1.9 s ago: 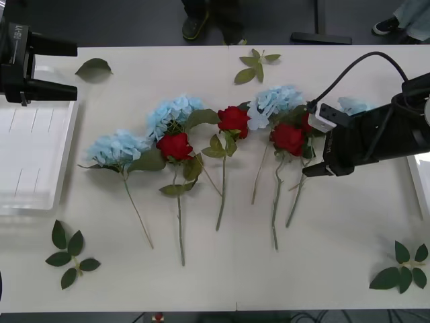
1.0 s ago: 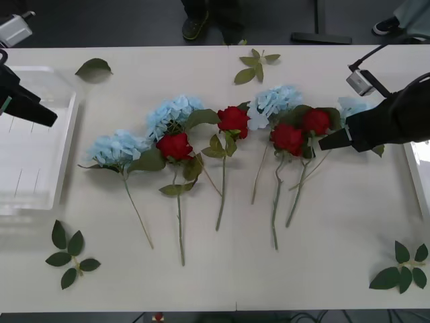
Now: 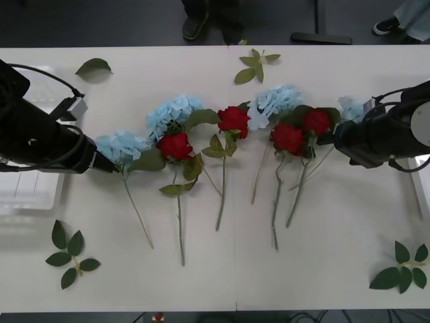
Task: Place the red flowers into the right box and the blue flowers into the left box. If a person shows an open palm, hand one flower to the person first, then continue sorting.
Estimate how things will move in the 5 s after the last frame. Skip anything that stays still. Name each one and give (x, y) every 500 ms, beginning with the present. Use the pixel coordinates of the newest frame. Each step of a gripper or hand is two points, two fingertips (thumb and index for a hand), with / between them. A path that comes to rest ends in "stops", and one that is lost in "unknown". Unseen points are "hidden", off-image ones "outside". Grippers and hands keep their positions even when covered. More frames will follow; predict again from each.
blue hydrangea: (124, 161) (124, 161) (124, 161) (125, 162) (126, 162) (126, 163) (130, 158) (86, 113) (21, 105) (13, 116) (15, 120)
blue hydrangea: (348, 129) (345, 131) (343, 132) (343, 131) (343, 132) (342, 134) (341, 134) (351, 104) (352, 68) (316, 26) (229, 25)
left gripper: (115, 170)/(118, 166) (124, 181)/(128, 175) (123, 191)/(138, 183) (121, 194)/(147, 183) (122, 197)/(151, 188) (130, 195)/(139, 191) (127, 188)/(132, 186) (77, 142)/(81, 139) (13, 128)/(15, 125) (0, 136)/(1, 132) (3, 144)/(7, 139)
right gripper: (318, 143)/(317, 138) (312, 150)/(310, 144) (311, 156)/(308, 148) (321, 160)/(310, 148) (326, 166)/(310, 153) (330, 163)/(323, 158) (331, 160)/(327, 157) (346, 141)/(341, 138) (347, 114)/(345, 108) (305, 71)/(306, 63) (237, 82)/(238, 74)

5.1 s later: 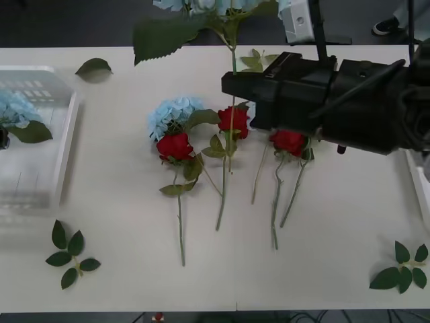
blue hydrangea: (210, 27) (156, 40) (137, 40) (134, 38) (134, 38) (134, 38) (134, 38) (158, 26) (211, 20) (275, 22) (252, 11)
left gripper: (3, 146)/(8, 140) (10, 135)/(35, 127) (25, 137)/(48, 126) (64, 152)/(52, 125) (88, 155)/(91, 130) (95, 145)/(103, 133) (101, 146)/(110, 134) stops
right gripper: (222, 87)/(223, 79) (167, 101)/(167, 94) (144, 102)/(145, 95) (136, 101)/(137, 94) (136, 101)/(137, 94) (136, 101)/(137, 94) (136, 101)/(137, 94) (156, 85)/(158, 78) outside outside outside
human hand: outside outside outside outside outside outside (140, 30)/(164, 52) (135, 37)/(166, 70) (132, 55)/(171, 92) (132, 76)/(177, 108) (144, 92)/(181, 118)

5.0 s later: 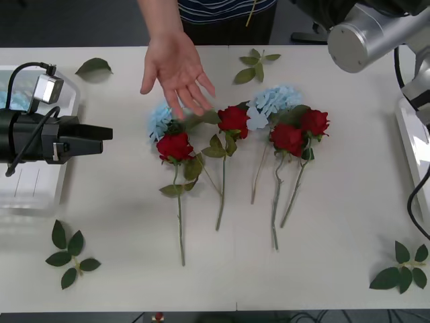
blue hydrangea: (252, 11) (239, 8) (239, 8) (239, 8) (236, 8) hidden hidden hidden hidden hidden hidden
left gripper: (103, 147)/(112, 134) (103, 147)/(112, 134) (103, 147)/(112, 134) (103, 147)/(112, 134) (103, 147)/(112, 134) (103, 147)/(112, 134) (103, 147)/(112, 134) (103, 147)/(112, 134) (103, 147)/(112, 134) (100, 144)/(105, 132) (102, 131)/(122, 123)
right gripper: outside outside outside outside outside outside outside outside outside (262, 63)/(259, 58) (274, 134)/(271, 129)
human hand: (144, 92)/(181, 118) (163, 73)/(198, 87) (185, 33)/(208, 63) (221, 4)/(228, 30) (235, 0)/(234, 4) outside outside outside outside outside outside

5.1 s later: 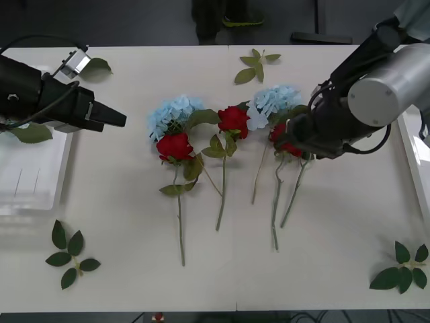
red rose: (308, 144) (308, 144) (308, 144) (308, 144) (308, 144) (309, 144) (316, 138) (357, 112) (411, 96) hidden hidden
red rose with leaves: (179, 172) (179, 172) (179, 172) (179, 172) (179, 172) (179, 172) (178, 172) (175, 174) (170, 170) (152, 151) (174, 124)
blue hydrangea: (182, 128) (182, 128) (182, 128) (182, 128) (182, 128) (182, 128) (182, 128) (183, 127) (181, 125) (173, 117) (173, 117)
left gripper: (103, 128)/(126, 121) (125, 150)/(154, 148) (138, 167)/(166, 165) (155, 178)/(181, 176) (164, 183)/(191, 178) (167, 185)/(193, 180) (168, 183)/(186, 181) (172, 184)/(177, 184) (166, 180)/(171, 180) (144, 165)/(148, 164) (164, 147)/(167, 143)
right gripper: (277, 148)/(273, 143) (272, 160)/(268, 156) (286, 167)/(276, 160) (304, 171)/(284, 162) (309, 173)/(292, 168) (309, 169)/(303, 167) (318, 163)/(313, 161) (361, 138)/(355, 136) (427, 131)/(422, 129) outside outside

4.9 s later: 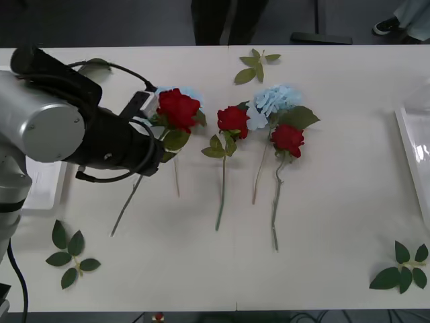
red rose with leaves: (165, 136) (211, 74) (240, 46) (290, 32) (289, 31) (288, 30) (288, 30) (288, 30) (288, 30) (290, 26) (310, 32)
left gripper: (152, 155)/(155, 151) (212, 118)/(213, 112) (252, 84)/(250, 78) (296, 63)/(294, 54) (294, 61)/(293, 53) (292, 60)/(291, 52) (292, 59)/(290, 51) (292, 59)/(290, 51) (292, 59)/(290, 51) (294, 54)/(292, 46) (293, 54)/(304, 47)
right gripper: outside outside outside outside outside (331, 141)/(353, 132) (296, 143)/(318, 133) (265, 138)/(291, 131) (259, 131)/(275, 129) (264, 124)/(269, 122) (268, 116)/(272, 114)
human hand: outside outside outside outside outside outside (163, 37)/(191, 71) (172, 68)/(209, 100) (180, 73)/(220, 104) (176, 65)/(216, 96) (177, 63)/(218, 94)

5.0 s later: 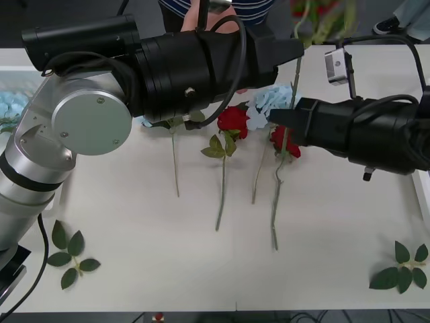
red rose with leaves: (310, 32) (339, 34) (356, 35) hidden hidden hidden hidden hidden hidden hidden hidden
left gripper: (293, 54)/(304, 47) (291, 56)/(313, 45) (290, 58)/(319, 44) stops
right gripper: (268, 116)/(272, 114) (308, 68)/(312, 63) (333, 38)/(336, 33) outside outside (363, 7)/(367, 3) (363, 7)/(367, 3) (363, 7)/(367, 3) (367, 18)/(361, 10) (373, 32)/(353, 19) (378, 43)/(347, 26)
human hand: (177, 63)/(218, 94) (182, 62)/(221, 92) (191, 55)/(227, 84) (205, 40)/(235, 67) outside outside outside outside outside outside outside

